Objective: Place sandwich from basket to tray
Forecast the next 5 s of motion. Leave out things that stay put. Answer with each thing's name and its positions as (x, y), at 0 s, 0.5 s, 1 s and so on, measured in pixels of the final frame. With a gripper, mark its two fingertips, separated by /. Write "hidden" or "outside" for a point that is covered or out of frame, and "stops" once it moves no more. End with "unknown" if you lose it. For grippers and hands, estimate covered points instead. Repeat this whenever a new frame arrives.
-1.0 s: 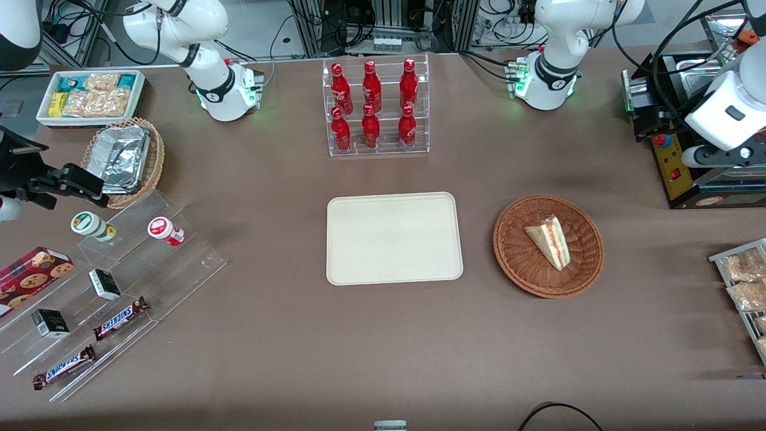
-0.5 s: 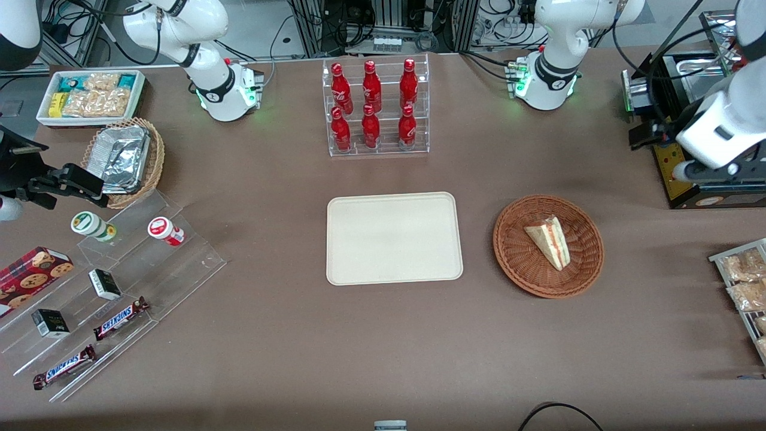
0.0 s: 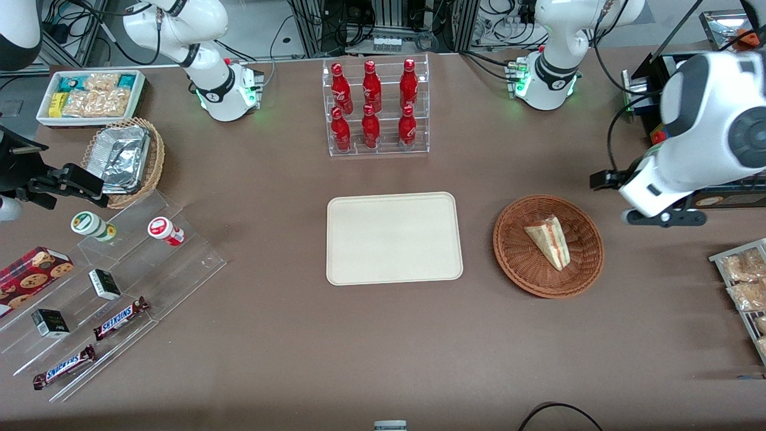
wrapped triangular sandwich: (549, 241) (549, 241) (549, 241) (549, 241) (549, 241) (545, 239) (541, 237) (510, 235) (458, 235) (415, 233) (400, 232)
gripper: (598, 186)/(641, 186) (571, 209)/(609, 205) (558, 219)/(589, 203) (545, 228)/(571, 209) (537, 236)/(561, 216) (539, 233)/(553, 222) (540, 229)/(545, 225) (510, 213)/(516, 211) (453, 216)/(458, 215) (404, 213)/(409, 211) (391, 217)/(395, 215)

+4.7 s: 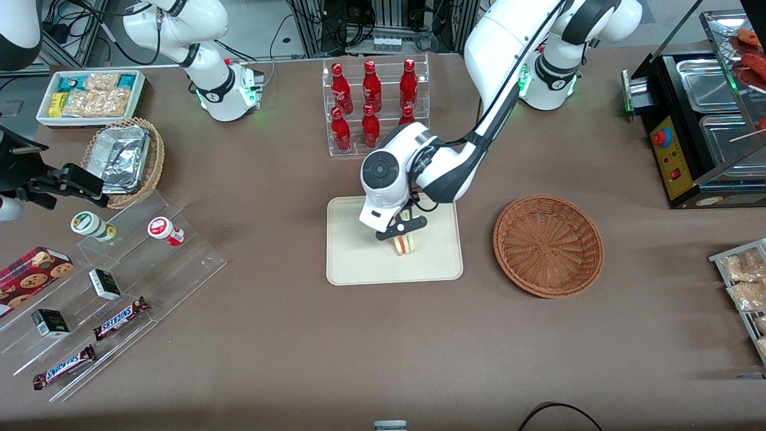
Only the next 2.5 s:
gripper: (395, 213)/(399, 212) (385, 220)/(398, 215) (385, 219)/(418, 209) (440, 222)/(475, 213) (498, 219)/(536, 213) (548, 192)/(590, 191)

